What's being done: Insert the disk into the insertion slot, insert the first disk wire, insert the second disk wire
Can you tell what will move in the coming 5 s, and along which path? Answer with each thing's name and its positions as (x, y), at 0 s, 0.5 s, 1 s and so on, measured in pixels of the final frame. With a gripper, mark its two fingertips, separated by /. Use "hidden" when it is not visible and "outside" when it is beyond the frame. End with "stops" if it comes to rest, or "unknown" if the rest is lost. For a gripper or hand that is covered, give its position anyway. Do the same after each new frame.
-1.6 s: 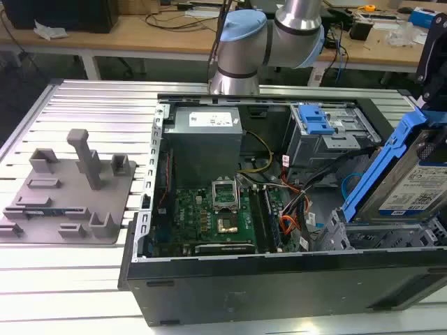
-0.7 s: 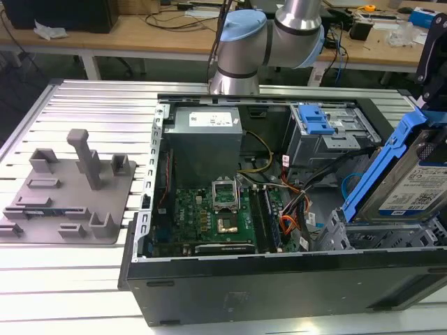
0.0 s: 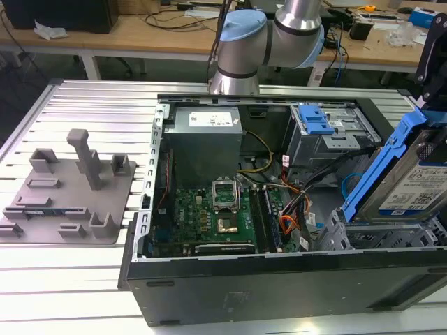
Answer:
hard disk in blue caddy: (415, 172) (413, 168) (412, 165) stops

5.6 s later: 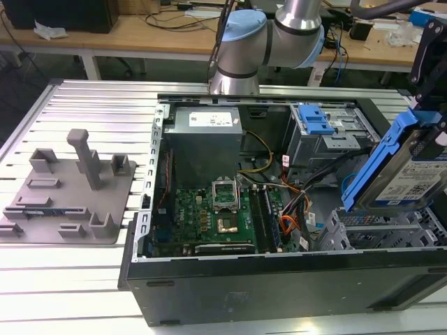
hard disk in blue caddy: (411, 164) (410, 166) (409, 167) (408, 168) (408, 168) (408, 169) (408, 171) (407, 173) (405, 175) (403, 178) (399, 183)
gripper: (407, 133)/(419, 152) (405, 136)/(417, 154) (403, 138)/(415, 157) (403, 139)/(415, 157) (403, 139)/(415, 158) (403, 141)/(415, 159) (403, 143)/(415, 161) (402, 144)/(414, 163) (400, 147)/(412, 165) (399, 149)/(410, 168) (394, 155)/(405, 173)

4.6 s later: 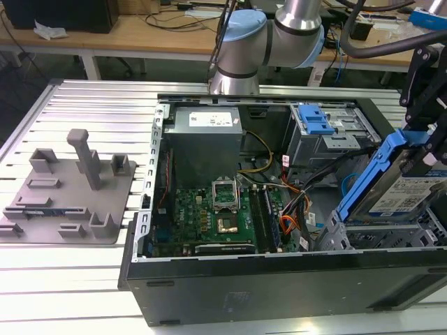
hard disk in blue caddy: (403, 179) (398, 185) (382, 208) (364, 235) stops
gripper: (398, 150)/(409, 169) (393, 156)/(404, 175) (386, 166)/(396, 184) (381, 165)/(397, 194) (380, 161)/(399, 197) (380, 161)/(399, 197) (380, 161)/(399, 197) (380, 162)/(399, 197) (377, 160)/(398, 192) (366, 138)/(384, 164) (367, 140)/(387, 163)

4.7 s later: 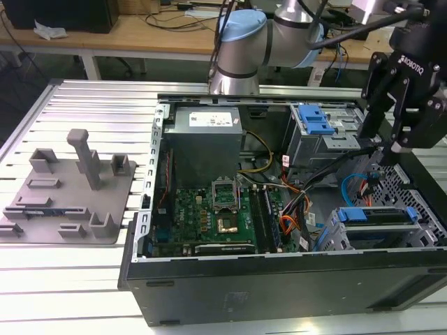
gripper: (365, 136)/(383, 161) (370, 143)/(391, 166) (385, 148)/(408, 169) (385, 148)/(407, 170) (379, 140)/(399, 158) (388, 145)/(411, 161) (383, 151)/(404, 167) (379, 155)/(397, 171) (375, 153)/(393, 166) (374, 155)/(393, 169) (374, 158)/(394, 171)

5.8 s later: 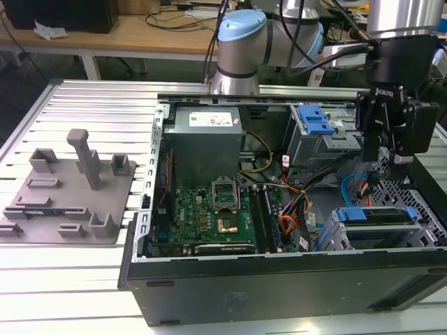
gripper: (368, 160)/(392, 177) (367, 166)/(388, 181) (368, 167)/(386, 179) (369, 167)/(385, 178) (371, 169)/(381, 175) (373, 170)/(382, 174) (373, 170)/(382, 174) (374, 170)/(379, 173) stops

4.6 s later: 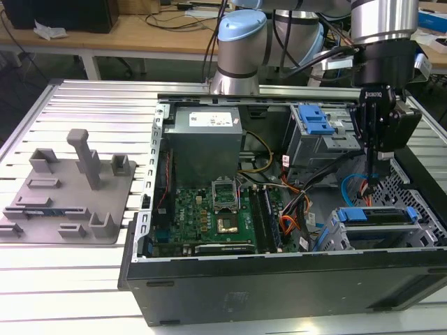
gripper: (374, 171)/(379, 174) (372, 170)/(378, 173) (373, 171)/(376, 173) (373, 172)/(375, 173) (374, 172)/(377, 174) (376, 174)/(378, 176) (375, 175)/(378, 176) (378, 178)/(381, 180) (378, 178)/(381, 180) (381, 181)/(383, 183) (382, 183)/(385, 185)

